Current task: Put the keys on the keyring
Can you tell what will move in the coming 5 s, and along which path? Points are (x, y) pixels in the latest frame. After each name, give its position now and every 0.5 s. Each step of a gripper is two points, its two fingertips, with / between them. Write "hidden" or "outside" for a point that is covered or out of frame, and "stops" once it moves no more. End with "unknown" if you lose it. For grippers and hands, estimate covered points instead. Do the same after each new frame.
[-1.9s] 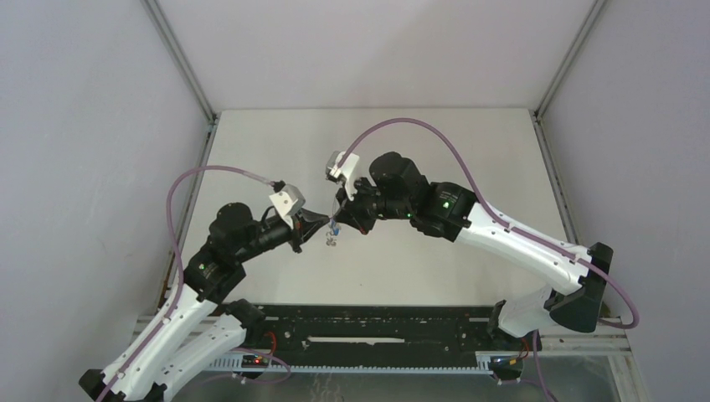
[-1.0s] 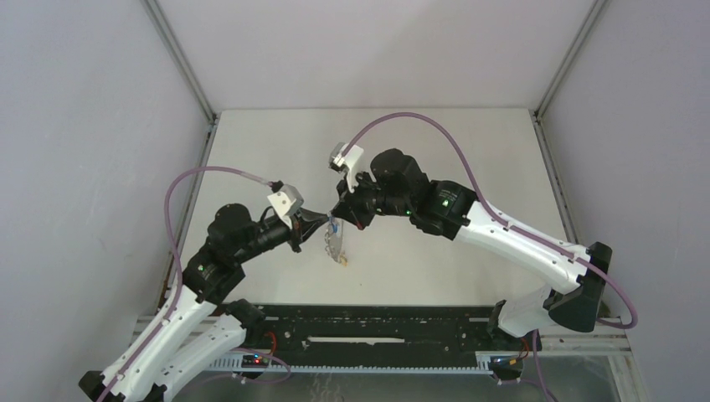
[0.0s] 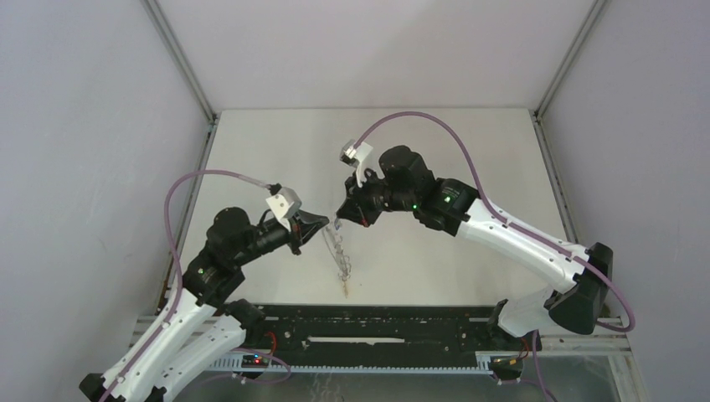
metal keyring plate with small rings: (337, 252) (305, 287) (304, 287) (301, 288) (302, 287) (298, 285) (302, 270) (315, 250) (323, 242) stops
blue-tagged key: (337, 223) (345, 223) (378, 245) (378, 245) (378, 245) (378, 245) (378, 245) (378, 245) (378, 245) hidden hidden
yellow-tagged key: (345, 289) (338, 291) (344, 282) hidden hidden hidden (342, 279) hidden (359, 275) (358, 266) (355, 275)
robot's left gripper: (328, 219)/(328, 219) (327, 220)/(327, 220) (302, 209)/(315, 222) (274, 197)/(300, 216) (268, 196)/(295, 216) (267, 197)/(295, 217) (270, 198)/(296, 219) (280, 218)/(298, 246) (280, 225)/(296, 246) (286, 212)/(302, 233) (296, 223)/(305, 239)
robot's right gripper: (339, 212)/(339, 212) (349, 212)/(349, 212) (375, 243)/(382, 238) (325, 287)/(326, 270) (315, 313)/(310, 294) (303, 302)/(300, 293) (296, 271)/(296, 271) (320, 243)/(320, 243) (329, 243)/(329, 243) stops

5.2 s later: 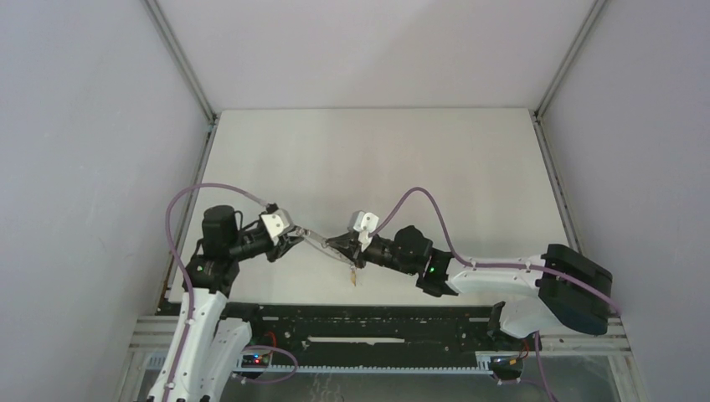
yellow-tagged key: (354, 278) (353, 268) (352, 274) (352, 280) (351, 263) (349, 255) (348, 254) (341, 255) (333, 256) (331, 261) (336, 267)
robot's left gripper: (299, 229)/(303, 237) (299, 233)/(299, 233) (301, 232)/(301, 232) (304, 242)/(304, 242) (304, 239)/(304, 239) (304, 215)/(308, 232) (304, 212)/(311, 229) (307, 207)/(313, 222) (313, 215)/(315, 220) (315, 217)/(318, 224) (311, 219)/(312, 221)

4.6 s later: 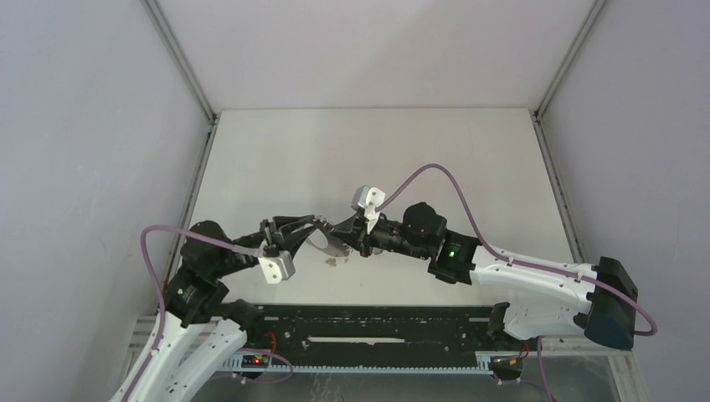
metal keyring plate with small rings: (327, 238) (327, 238) (329, 239) (330, 239) (327, 239) (330, 240) (330, 242) (331, 245) (333, 255) (335, 267) (336, 276)
yellow-tagged key: (331, 262) (336, 268) (337, 270) (341, 267) (336, 270) (345, 268) (341, 273) (346, 273) (352, 282) (358, 295) (363, 306)
robot's left gripper: (316, 218)/(318, 224) (311, 219)/(312, 221) (315, 218)/(317, 225) (315, 222)/(316, 225) (314, 216)/(315, 218) (316, 222)/(316, 226) (315, 222)/(315, 222) (315, 228)/(315, 228) (308, 223)/(311, 243) (318, 240)/(318, 261) (317, 235)/(320, 251)
robot's right gripper: (328, 230)/(328, 230) (328, 229)/(328, 229) (329, 230)/(329, 230) (329, 230)/(329, 230) (329, 230)/(329, 230) (330, 232)/(330, 232) (330, 233)/(330, 233) (331, 235)/(331, 235) (346, 255)/(346, 255) (338, 253)/(338, 253) (337, 252)/(337, 252)

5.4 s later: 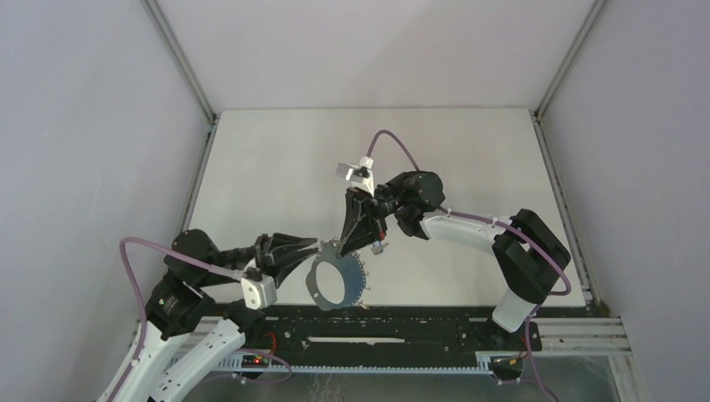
metal keyring plate with small rings: (336, 276) (337, 276) (337, 275) (334, 272) (330, 267) (326, 263) (325, 259) (325, 257) (328, 263) (330, 269) (327, 272)
yellow-tagged key: (364, 306) (363, 306) (362, 306) (355, 298) (347, 290) (339, 281) (336, 277) (336, 275) (339, 281) (340, 287) (330, 286)
robot's right gripper: (337, 252)/(337, 252) (337, 254)/(337, 254) (337, 252)/(337, 252) (338, 252)/(338, 252) (358, 251)/(332, 232) (349, 155)/(331, 137) (357, 55)/(380, 43) (340, 181)/(356, 150) (343, 237)/(344, 221) (330, 254)/(330, 244) (326, 251)/(326, 246)

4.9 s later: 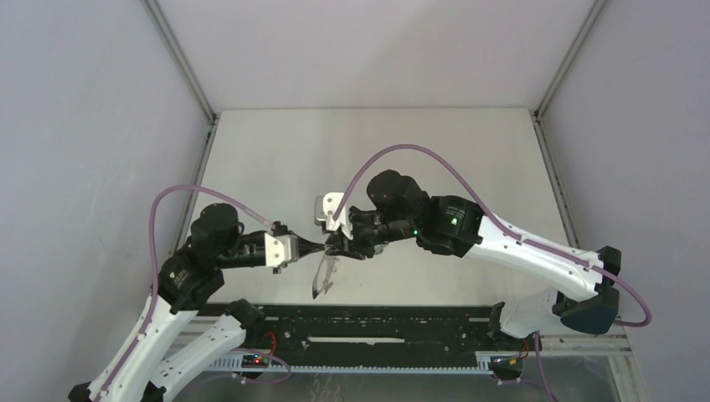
metal keyring plate with small rings: (325, 272) (332, 271) (338, 270) (334, 274) (332, 278) (332, 282) (336, 282) (338, 282) (344, 285) (353, 290) (350, 278)
yellow-tagged key: (327, 287) (339, 284) (351, 281) (333, 298) (336, 305) (342, 309) (347, 301) (345, 307) (351, 317) (362, 331) (367, 300)
robot's left gripper: (325, 247)/(325, 247) (325, 249)/(325, 249) (320, 242)/(321, 260) (322, 235)/(325, 251) (324, 240)/(326, 267) (327, 238)/(329, 258) (332, 247)/(333, 259) (328, 233)/(329, 236) (323, 238)/(327, 267) (320, 241)/(324, 281) (308, 229)/(316, 267)
robot's right gripper: (327, 252)/(326, 244) (325, 248)/(325, 248) (334, 247)/(334, 247) (337, 249)/(337, 249) (338, 251)/(338, 251) (334, 254)/(334, 254) (332, 255)/(332, 255) (334, 258)/(334, 258) (335, 262)/(335, 262) (336, 262)/(336, 262) (338, 251)/(338, 251)

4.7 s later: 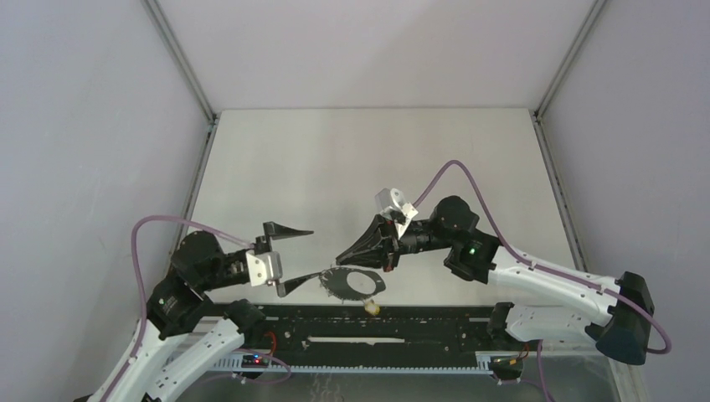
metal keyring plate with small rings: (352, 283) (349, 274) (343, 270) (334, 276) (336, 277) (332, 278) (330, 276) (330, 273) (333, 272) (326, 277) (323, 281)
yellow-tagged key: (372, 308) (362, 294) (350, 285) (339, 294) (340, 303) (333, 304) (330, 295) (334, 284) (338, 282) (326, 297) (325, 298)
robot's left gripper: (314, 234)/(322, 271) (311, 233)/(318, 267) (323, 240)/(326, 259) (332, 249)/(333, 260) (334, 256)/(334, 256) (331, 260)/(331, 260) (328, 252)/(328, 252) (327, 252)/(327, 252) (327, 253)/(327, 253) (326, 252)/(326, 252) (324, 244)/(325, 259)
robot's right gripper: (336, 258)/(336, 258) (338, 247)/(338, 247) (338, 250)/(338, 250) (335, 251)/(335, 251) (334, 255)/(334, 255) (337, 239)/(336, 228) (333, 253)/(333, 248) (330, 252)/(330, 248) (327, 252)/(327, 251) (326, 253)/(326, 253) (330, 257)/(330, 257)

